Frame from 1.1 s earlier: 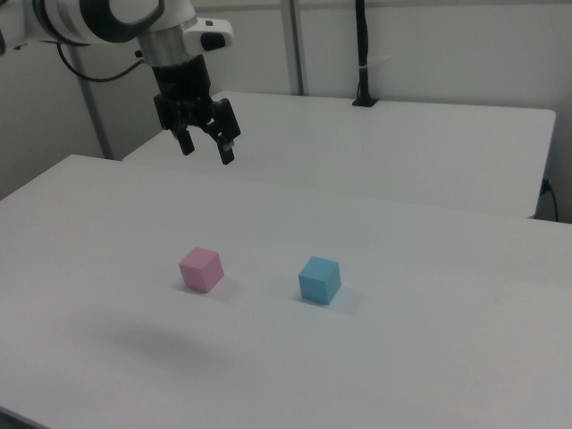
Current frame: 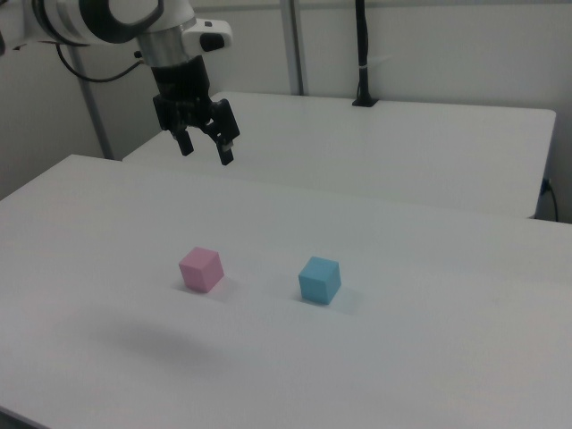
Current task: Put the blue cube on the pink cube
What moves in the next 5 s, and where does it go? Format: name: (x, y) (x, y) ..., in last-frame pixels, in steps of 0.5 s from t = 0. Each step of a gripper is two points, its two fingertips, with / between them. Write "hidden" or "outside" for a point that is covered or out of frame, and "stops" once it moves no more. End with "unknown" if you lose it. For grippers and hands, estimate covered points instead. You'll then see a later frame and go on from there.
blue cube: (320, 280) (320, 280) (320, 280) (320, 280) (320, 280) (321, 279) (321, 278) (270, 253) (219, 228) (199, 232) (196, 240)
gripper: (228, 162)/(191, 155) (257, 166)/(218, 159) (312, 205)/(271, 200) (330, 241)/(291, 236) (328, 267)/(291, 262) (337, 278)/(299, 274) (332, 289)/(309, 284) (277, 235)/(253, 230) (221, 233)/(200, 227) (204, 250)/(183, 244) (201, 251)/(181, 244)

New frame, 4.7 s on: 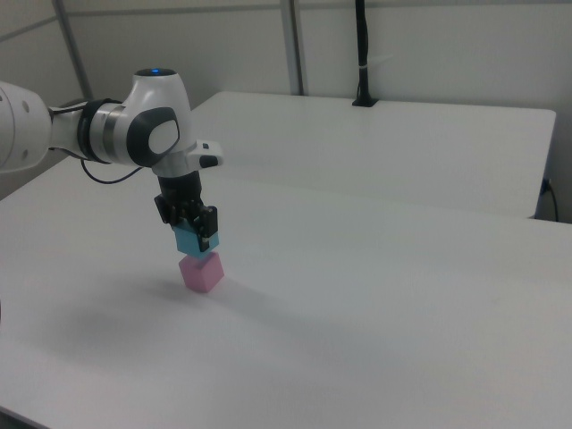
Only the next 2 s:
gripper: (205, 250)/(184, 243) (202, 256)/(181, 250) (211, 257)/(181, 248) (218, 213)/(189, 202) (242, 175)/(210, 162)

